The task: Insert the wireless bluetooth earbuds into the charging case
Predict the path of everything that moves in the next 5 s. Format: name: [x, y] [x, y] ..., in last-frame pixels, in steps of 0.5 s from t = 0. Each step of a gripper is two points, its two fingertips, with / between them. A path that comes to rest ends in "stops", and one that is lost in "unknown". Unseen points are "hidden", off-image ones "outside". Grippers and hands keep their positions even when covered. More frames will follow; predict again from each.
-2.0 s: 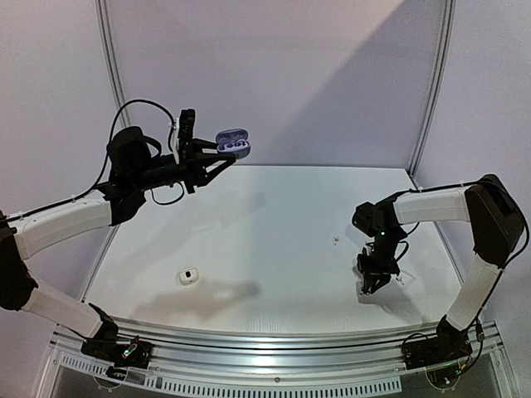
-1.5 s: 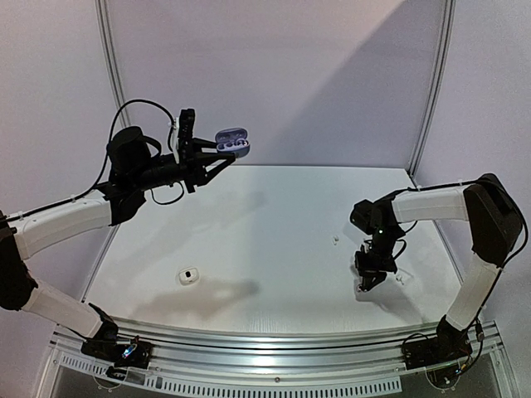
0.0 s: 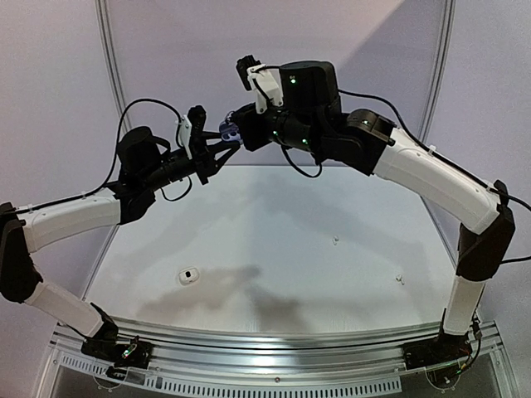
purple earbud: [231, 117] [226, 126] [226, 129] [226, 132] [228, 134] [229, 136] [230, 137] [229, 138] [229, 139] [232, 141] [232, 143]
robot's right gripper: [234, 116]/[238, 115] [231, 126]/[234, 125] [230, 130]/[233, 129] [232, 134]/[235, 133] [234, 136]/[237, 135] [233, 137]/[238, 134] [232, 138]/[239, 134] [232, 143]/[241, 137] [234, 144]/[244, 138] [240, 144]/[247, 139] [238, 144]/[242, 141]

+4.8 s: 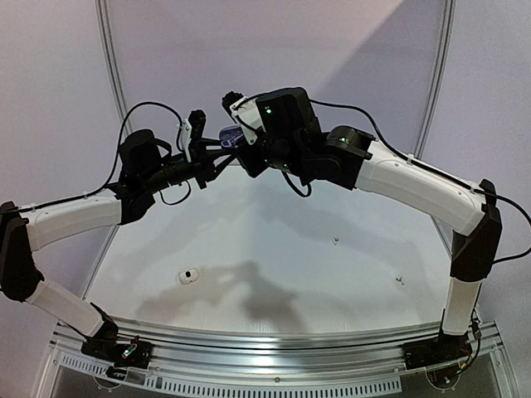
purple charging case: [235, 139] [236, 140] [237, 142] [238, 144] [239, 146] [239, 147] [240, 148] [240, 148] [238, 146] [239, 149] [241, 154]
purple earbud: [232, 143] [232, 144] [227, 140] [228, 143] [229, 145] [229, 146] [230, 147] [230, 147] [231, 146] [232, 149] [232, 154]
robot's left gripper: [233, 145]/[238, 152] [234, 146]/[238, 153] [235, 147]/[240, 155] [236, 148]/[240, 156] [236, 150]/[240, 158] [236, 150]/[241, 159] [237, 153]/[241, 161] [237, 154]/[241, 162] [236, 151]/[240, 159] [236, 152]/[240, 160] [238, 157]/[241, 166]
robot's right gripper: [240, 143]/[244, 140] [235, 145]/[239, 143] [233, 139]/[237, 137] [234, 142]/[237, 140] [236, 145]/[239, 143] [235, 146]/[240, 143] [235, 149]/[241, 145] [236, 150]/[242, 145] [239, 151]/[246, 146] [244, 124]/[252, 120] [229, 138]/[234, 134]

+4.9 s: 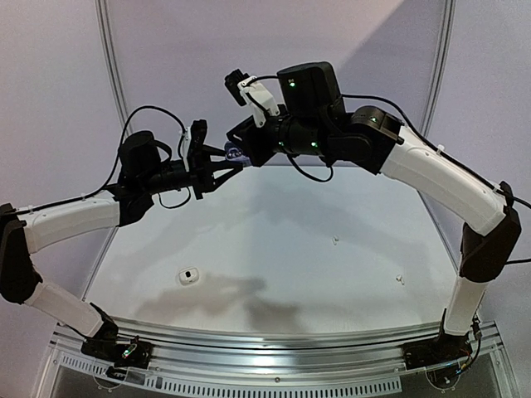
purple charging case: [241, 153] [241, 156] [241, 158] [240, 159] [238, 159] [237, 163] [238, 171] [240, 180] [245, 198] [251, 227] [252, 232]
purple earbud: [232, 153] [231, 157] [231, 159] [231, 161] [229, 162] [229, 166] [230, 171] [232, 178] [236, 196] [241, 227] [241, 231]
robot's left gripper: [238, 157]/[241, 166] [239, 158]/[241, 167] [239, 161]/[241, 170] [239, 163]/[240, 172] [238, 164]/[239, 173] [238, 167]/[238, 176] [239, 175]/[238, 185] [240, 182]/[237, 193] [245, 201]/[241, 214] [252, 228]/[248, 241] [253, 234]/[250, 247]
robot's right gripper: [230, 135]/[235, 131] [228, 147]/[232, 144] [229, 152]/[232, 149] [226, 152]/[230, 149] [221, 153]/[225, 149] [220, 154]/[226, 149] [218, 154]/[226, 148] [230, 151]/[238, 143] [233, 185]/[239, 176] [238, 219]/[242, 209] [241, 238]/[247, 225]

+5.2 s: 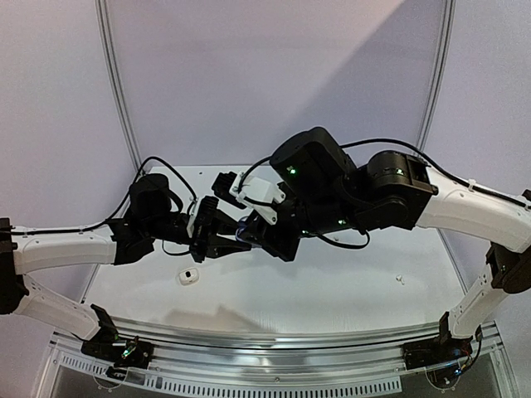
robot's left gripper: [253, 234]/[250, 247] [253, 234]/[250, 247] [253, 234]/[250, 248] [253, 235]/[250, 248] [252, 235]/[250, 248] [252, 232]/[249, 245] [251, 232]/[249, 244] [251, 231]/[249, 244] [251, 230]/[249, 243] [252, 228]/[250, 242] [252, 223]/[251, 236]
robot's right gripper: [241, 237]/[246, 225] [243, 236]/[247, 226] [244, 234]/[247, 225] [243, 234]/[245, 228] [243, 231]/[243, 230] [240, 227]/[241, 227] [241, 230]/[241, 230] [240, 234]/[245, 224] [227, 217]/[235, 201] [246, 183]/[254, 176] [248, 206]/[256, 198]

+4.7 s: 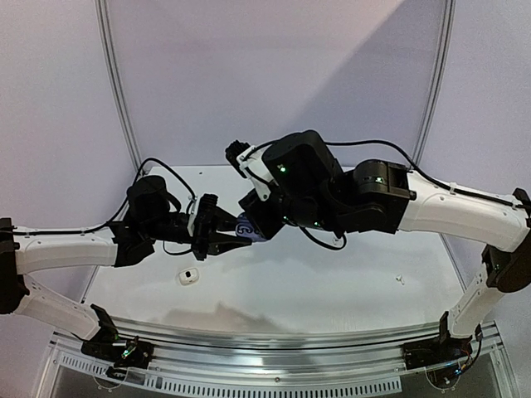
purple charging case: [253, 227] [254, 227] [254, 225] [253, 221] [250, 209] [248, 205] [259, 193] [275, 180] [293, 193] [291, 216] [293, 222]
robot's left gripper: [252, 227]/[251, 240] [252, 225]/[251, 239] [252, 220]/[252, 234] [252, 219]/[252, 233] [250, 209]/[247, 218] [250, 206]/[245, 214] [249, 205]/[245, 213] [251, 198]/[251, 227] [234, 201]/[249, 227] [232, 197]/[248, 221] [232, 198]/[247, 221]
robot's right gripper: [240, 206]/[248, 199] [254, 199]/[263, 192] [250, 211]/[258, 205] [258, 209]/[286, 191] [258, 205]/[276, 185] [251, 207]/[257, 199] [251, 204]/[254, 199] [284, 169]/[289, 167] [290, 193]/[295, 195] [296, 209]/[299, 213] [295, 215]/[299, 219]

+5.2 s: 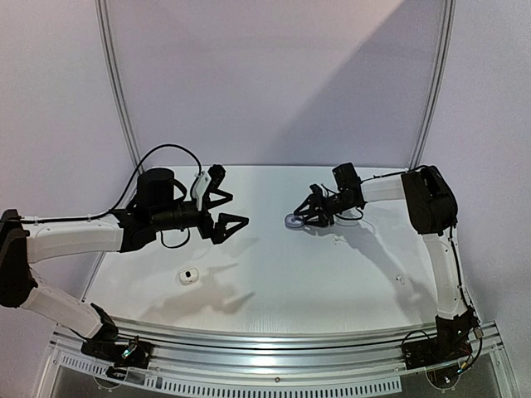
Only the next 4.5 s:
white charging case: [188, 276] [188, 276] [188, 276] [189, 276] [189, 276] [190, 275] [202, 242] [224, 177] [230, 168] [231, 168]
robot's left gripper: [232, 198]/[247, 221] [230, 197]/[246, 220] [214, 223]/[220, 254] [189, 248]/[194, 278] [188, 262]/[190, 284] [189, 270]/[190, 283] [196, 234]/[197, 249] [227, 160]/[227, 182] [231, 159]/[231, 181] [232, 158]/[231, 180]
robot's right gripper: [296, 213]/[303, 221] [298, 209]/[307, 219] [304, 180]/[324, 190] [306, 160]/[330, 160] [297, 174]/[321, 172] [296, 176]/[321, 173] [298, 172]/[323, 169] [267, 144]/[288, 140] [230, 177]/[248, 173] [224, 172]/[232, 171]

